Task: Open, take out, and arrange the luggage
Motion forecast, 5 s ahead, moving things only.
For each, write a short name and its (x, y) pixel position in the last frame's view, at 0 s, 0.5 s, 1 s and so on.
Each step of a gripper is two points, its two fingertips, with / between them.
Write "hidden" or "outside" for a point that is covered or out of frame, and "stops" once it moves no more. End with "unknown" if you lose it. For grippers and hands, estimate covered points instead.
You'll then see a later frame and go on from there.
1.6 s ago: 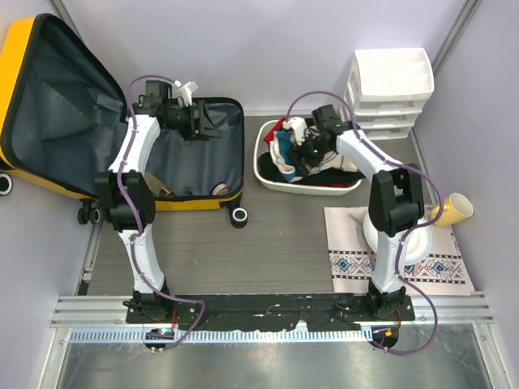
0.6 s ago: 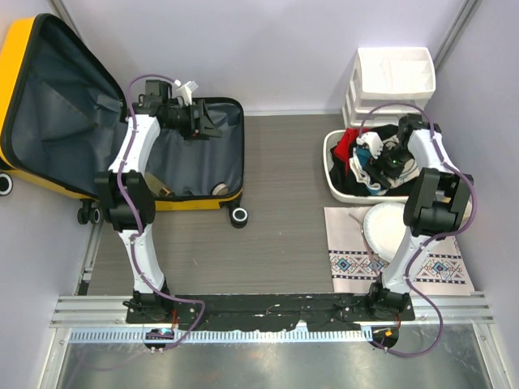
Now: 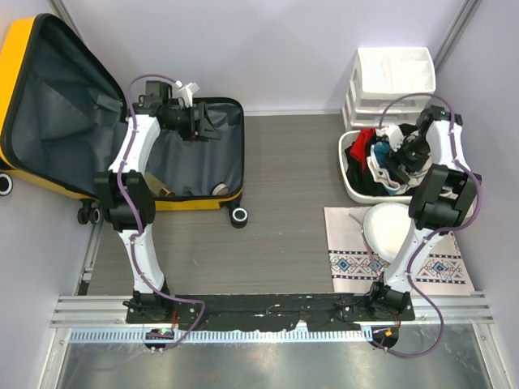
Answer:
white plastic drawer organizer: (390, 92) (390, 92) (390, 92) (388, 92) (338, 96) (302, 106) (289, 112) (288, 113) (288, 113) (288, 119) (288, 125)
robot's left gripper: (208, 139)/(220, 137) (197, 128)/(210, 126) (194, 129)/(207, 127) (192, 129)/(205, 127) (188, 131)/(201, 128) (181, 139)/(195, 137) (193, 171)/(205, 172) (193, 165)/(205, 166) (192, 161)/(205, 162) (186, 153)/(200, 155) (181, 171)/(191, 181)
robot's right gripper: (396, 186)/(408, 173) (362, 117)/(383, 108) (355, 83)/(376, 82) (356, 83)/(358, 83) (306, 92)/(309, 92) (266, 106)/(270, 106) (245, 105)/(261, 107) (329, 57)/(346, 60) (315, 88)/(328, 89) (321, 93)/(323, 93) (315, 106)/(331, 107)

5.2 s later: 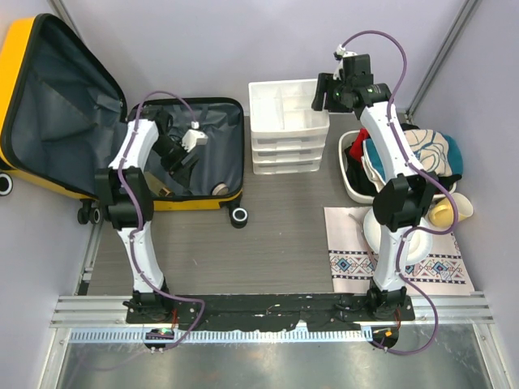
frosted bottle with gold cap: (157, 186) (157, 186) (160, 186) (163, 178) (169, 152) (182, 126) (199, 115) (214, 115) (218, 116) stops
robot's left gripper: (180, 175)/(188, 186) (152, 161)/(153, 177) (160, 181)/(155, 196) (165, 182)/(164, 189) (171, 150)/(175, 157) (183, 122)/(190, 124) (193, 111)/(199, 110) (215, 110)/(221, 114) (217, 113)/(223, 117) (222, 119)/(228, 123) (221, 120)/(228, 124)
robot's right gripper: (312, 107)/(331, 108) (315, 104)/(335, 106) (319, 103)/(338, 107) (320, 104)/(339, 108) (314, 84)/(333, 87) (271, 70)/(286, 69) (223, 112)/(234, 108) (224, 102)/(235, 98) (224, 99)/(235, 95) (216, 102)/(229, 96) (217, 113)/(230, 109)

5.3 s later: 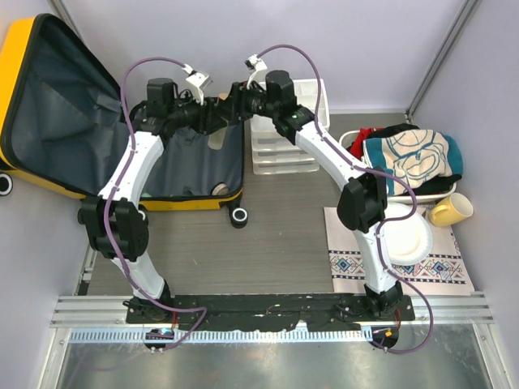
frosted bottle with gold cap: (220, 121) (215, 126) (217, 125) (235, 105) (295, 57) (311, 69) (317, 69) (317, 74) stops
robot's left gripper: (219, 118)/(227, 122) (213, 122)/(222, 127) (180, 114)/(196, 120) (179, 116)/(198, 120) (182, 114)/(202, 118) (186, 115)/(206, 119) (186, 116)/(206, 120) (185, 118)/(205, 124) (182, 142)/(202, 150) (189, 186)/(201, 199) (191, 191)/(196, 197)
robot's right gripper: (214, 112)/(225, 109) (211, 115)/(219, 113) (213, 114)/(222, 113) (230, 94)/(239, 93) (300, 40)/(310, 41) (310, 58)/(323, 57) (314, 59)/(327, 57) (312, 66)/(325, 64) (299, 66)/(321, 62) (302, 54)/(326, 50) (309, 49)/(335, 45)

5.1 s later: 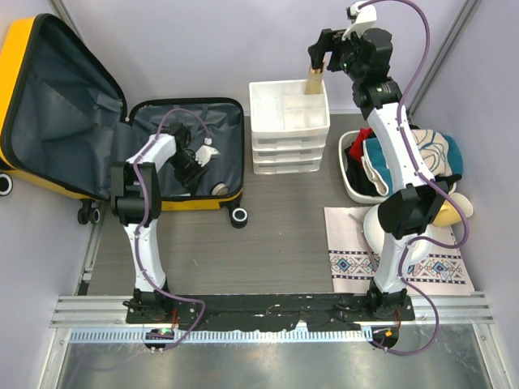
green tube with white cap: (182, 194) (178, 186) (186, 186) (187, 186) (187, 186) (188, 172) (193, 132) (204, 139) (211, 150) (226, 149) (230, 142)
robot's left gripper: (192, 190)/(196, 193) (190, 161)/(192, 162) (181, 162)/(193, 169) (173, 171)/(183, 174) (179, 174)/(190, 174) (187, 179)/(195, 179) (191, 114)/(198, 112) (206, 120)/(211, 118) (214, 130)/(218, 128) (228, 129)/(232, 127) (231, 121)/(234, 119)
robot's right gripper: (309, 49)/(335, 45) (309, 51)/(335, 48) (309, 57)/(334, 54) (308, 58)/(334, 55) (310, 58)/(336, 54) (310, 56)/(336, 52) (294, 67)/(318, 58) (258, 114)/(274, 91) (248, 119)/(263, 102) (234, 120)/(244, 114) (228, 128)/(235, 123)

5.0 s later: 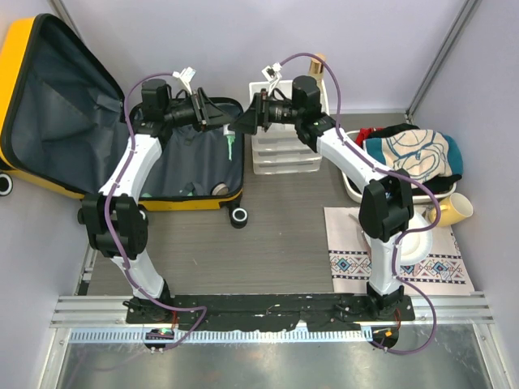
green tube with white cap: (230, 142) (233, 140) (235, 137) (237, 136) (252, 139) (273, 149) (285, 162) (288, 165) (290, 167) (293, 167) (295, 168)
robot's left gripper: (231, 121)/(234, 119) (234, 120)/(236, 117) (235, 114)/(238, 112) (228, 116)/(237, 111) (187, 128)/(203, 124) (171, 175)/(184, 181) (180, 175)/(190, 184) (222, 168)/(219, 187) (221, 183)/(210, 201) (225, 179)/(213, 198) (225, 184)/(216, 197)
robot's right gripper: (229, 128)/(236, 123) (228, 126)/(233, 124) (226, 128)/(230, 126) (228, 128)/(230, 127) (246, 133)/(249, 132) (265, 147)/(268, 143) (276, 165)/(279, 160) (278, 166)/(281, 161) (280, 170)/(283, 165) (283, 168)/(286, 163) (285, 169)/(288, 164)

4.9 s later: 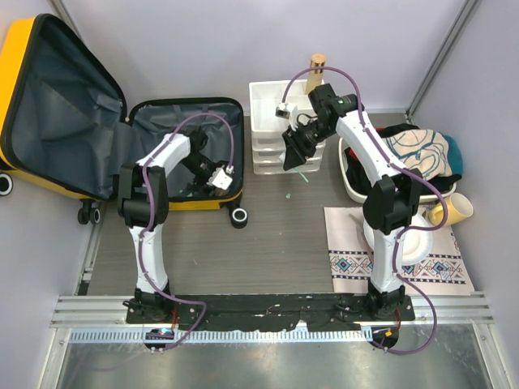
green tube with white cap: (294, 168) (296, 167) (287, 137) (303, 91) (306, 88) (303, 101) (303, 105) stops
small round jar with dark lid: (222, 190) (228, 186) (218, 190) (218, 190) (218, 190) (218, 190) (218, 190) (219, 189) (221, 183) (217, 139) (263, 94)
robot's left gripper: (225, 181)/(214, 197) (221, 181)/(219, 183) (214, 167)/(209, 183) (214, 167)/(213, 183) (213, 167)/(214, 183) (208, 167)/(209, 185) (213, 166)/(216, 181) (217, 189)/(218, 204) (219, 182)/(223, 194) (213, 131)/(221, 143) (258, 92)/(268, 107)
robot's right gripper: (285, 169)/(288, 163) (287, 171)/(290, 165) (278, 134)/(283, 129) (295, 77)/(303, 70) (298, 84)/(305, 75) (290, 100)/(305, 79) (288, 99)/(306, 80) (290, 97)/(309, 79) (291, 98)/(310, 81) (293, 97)/(313, 81) (309, 79)/(335, 66)

